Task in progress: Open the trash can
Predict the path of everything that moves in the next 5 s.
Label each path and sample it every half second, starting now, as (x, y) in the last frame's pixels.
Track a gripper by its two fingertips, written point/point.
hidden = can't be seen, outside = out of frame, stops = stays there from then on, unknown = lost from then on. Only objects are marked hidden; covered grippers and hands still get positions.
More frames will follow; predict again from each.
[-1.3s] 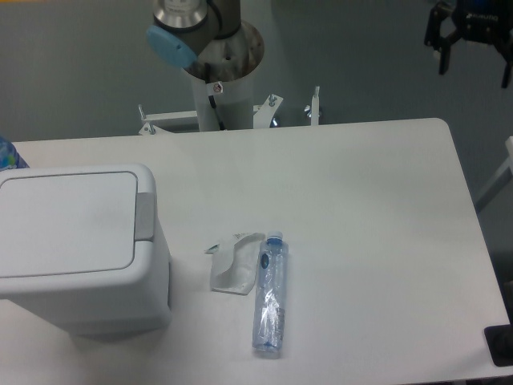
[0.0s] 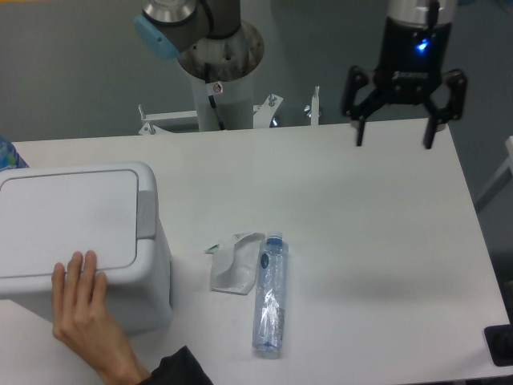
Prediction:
gripper: (427, 146)/(363, 143) (382, 163)/(319, 160) (353, 179)/(292, 175) (287, 208)/(226, 202) (235, 225)/(174, 214) (212, 232)/(151, 219) (211, 234)/(151, 221) (211, 236)/(151, 222) (211, 237)/(152, 224) stops

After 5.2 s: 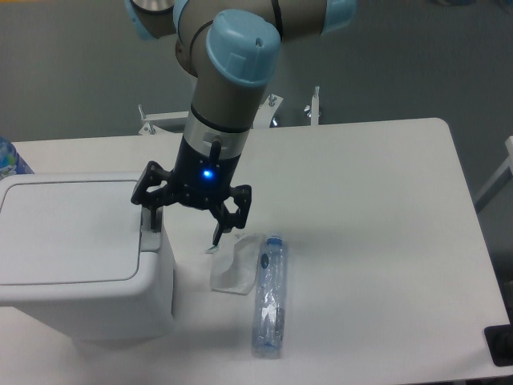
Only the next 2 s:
gripper: (213, 241)/(154, 227) (214, 241)/(155, 228) (236, 235)/(172, 223) (383, 203)/(310, 207) (467, 171)/(396, 172)

